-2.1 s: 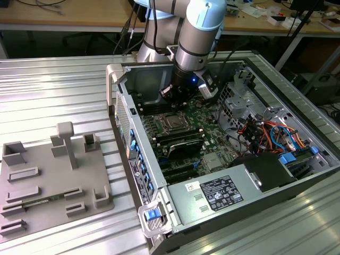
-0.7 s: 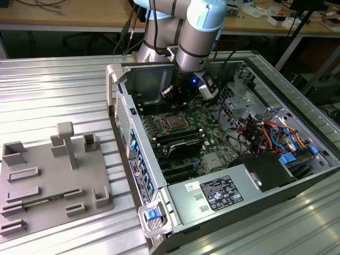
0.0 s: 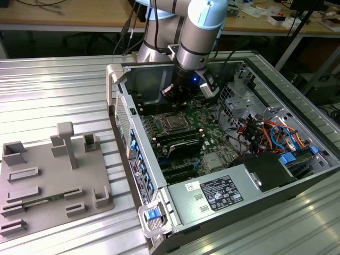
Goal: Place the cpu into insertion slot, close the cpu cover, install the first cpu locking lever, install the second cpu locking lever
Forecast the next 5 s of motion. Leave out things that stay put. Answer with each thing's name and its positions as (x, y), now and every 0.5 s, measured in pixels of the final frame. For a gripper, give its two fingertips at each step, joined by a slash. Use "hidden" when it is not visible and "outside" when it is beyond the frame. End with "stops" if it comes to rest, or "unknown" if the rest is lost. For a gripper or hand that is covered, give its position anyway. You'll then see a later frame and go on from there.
gripper: (177, 108)/(177, 108) (177, 108)/(177, 108) (177, 108)/(177, 108) (177, 107)/(177, 108) (178, 110)/(178, 110) (179, 111)/(179, 111) (181, 111)/(180, 111) (182, 111)/(182, 111) stops

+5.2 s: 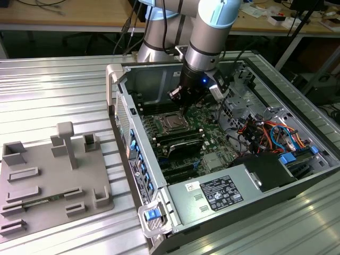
gripper: (184, 111)/(184, 111) (184, 111)/(184, 111) (184, 111)/(184, 111) (185, 110)/(184, 110) (185, 110)/(185, 110) (186, 111)/(186, 112) (187, 114)/(187, 114) (188, 115)/(188, 115) (189, 115)/(189, 115) stops

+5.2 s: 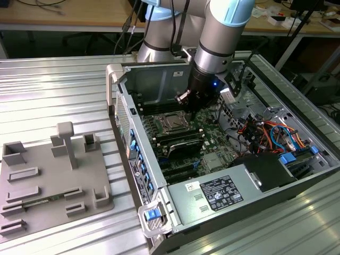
gripper: (192, 117)/(191, 117) (192, 117)/(192, 117) (192, 118)/(192, 118) (193, 119)/(192, 119) (192, 121)/(192, 121) (189, 122)/(189, 122) (187, 123)/(187, 123) (185, 124)/(185, 124) stops

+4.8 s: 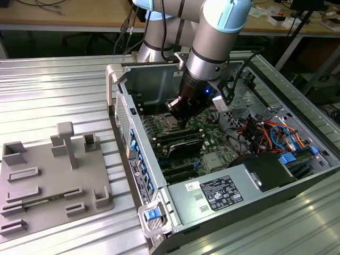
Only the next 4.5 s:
gripper: (183, 124)/(183, 124) (183, 124)/(183, 124) (182, 124)/(182, 124) (181, 124)/(181, 124) (179, 125)/(179, 125) (179, 125)/(179, 125) (178, 125)/(178, 126) (178, 126)/(178, 126) stops

